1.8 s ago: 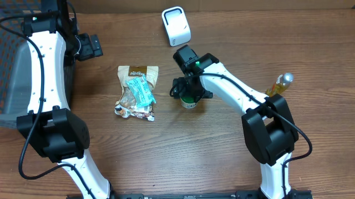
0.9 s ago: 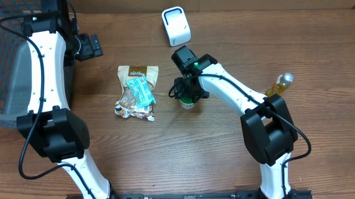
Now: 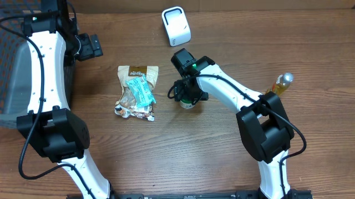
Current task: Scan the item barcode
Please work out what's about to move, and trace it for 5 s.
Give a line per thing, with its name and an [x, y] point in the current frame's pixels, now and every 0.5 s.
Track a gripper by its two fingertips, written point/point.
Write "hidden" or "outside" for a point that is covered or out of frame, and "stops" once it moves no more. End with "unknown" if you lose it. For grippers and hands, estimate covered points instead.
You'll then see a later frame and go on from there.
white jar with green lid: [188, 98] [196, 99] [195, 103] [189, 110] [185, 113] [185, 105] [185, 96] [184, 76] [181, 17] [173, 7] hidden
robot's right gripper: [180, 98]/[197, 98] [188, 101]/[203, 101] [189, 112]/[205, 115] [178, 113]/[194, 120] [175, 112]/[190, 120] [175, 112]/[190, 120] [174, 111]/[189, 118] [180, 69]/[194, 72] [173, 9]/[188, 7] [168, 4]/[183, 1] [167, 4]/[181, 0]

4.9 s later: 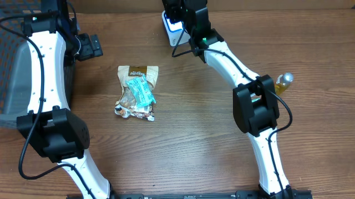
robot's right gripper: outside [166, 6]/[180, 2] [186, 1]/outside [222, 57]/[238, 56] [234, 80]/[249, 81] [233, 86]/[251, 87] [231, 66]/[257, 67] [200, 56]/[217, 58] [156, 82]/[178, 78] [155, 84]/[171, 85] [155, 85]/[170, 86]

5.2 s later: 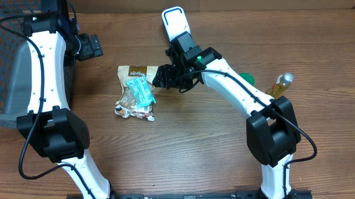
teal wrapped packet: [141, 91] [141, 91] [141, 91] [141, 91] [140, 91] [139, 92] [153, 96] [188, 113] stops
robot's right gripper: [156, 84]/[170, 85] [158, 83]/[172, 84] [160, 84]/[174, 85] [152, 91]/[163, 93] [147, 97]/[156, 100] [146, 99]/[149, 100] [159, 94]/[159, 94] [189, 96]/[189, 96] [191, 105]/[191, 105] [188, 120]/[188, 120] [186, 105]/[187, 104]

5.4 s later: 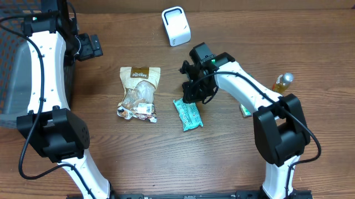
robot's right gripper: [185, 102]/[186, 101] [187, 108]/[188, 108] [188, 95]/[190, 95] [192, 113]/[194, 112] [192, 117]/[195, 116] [198, 117]/[204, 115] [203, 128]/[209, 127] [206, 118]/[213, 116] [201, 104]/[214, 101] [203, 98]/[216, 97] [210, 114]/[210, 114]

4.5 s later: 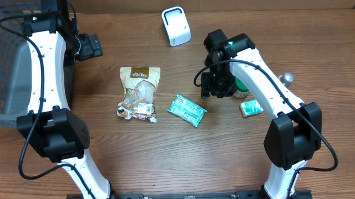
teal wrapped packet: [187, 111] [187, 111] [186, 110] [184, 110] [183, 110] [182, 109] [181, 109] [181, 108] [180, 108] [179, 109] [183, 110]
robot's right gripper: [203, 98]/[216, 97] [210, 114]/[210, 114] [201, 122]/[206, 122] [194, 114]/[200, 114] [195, 114]/[206, 115] [195, 124]/[205, 124] [195, 113]/[204, 113] [186, 108]/[202, 108] [190, 103]/[202, 105] [184, 108]/[192, 109] [188, 109]/[189, 109]

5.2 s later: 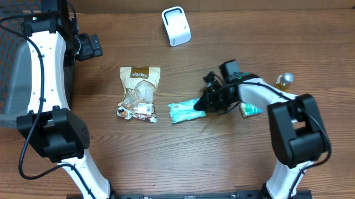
teal wrapped packet: [187, 111] [191, 110] [194, 113] [194, 107] [194, 107] [194, 107] [194, 107] [194, 107] [192, 108] [189, 111] [181, 116]
robot's right gripper: [196, 108]/[196, 108] [201, 106]/[201, 106] [204, 106]/[204, 106] [205, 102]/[205, 102] [205, 102]/[205, 102] [205, 102]/[205, 102] [205, 102]/[205, 102] [205, 102]/[205, 102] [205, 102]/[205, 102] [200, 104]/[200, 104] [191, 109]/[191, 109]

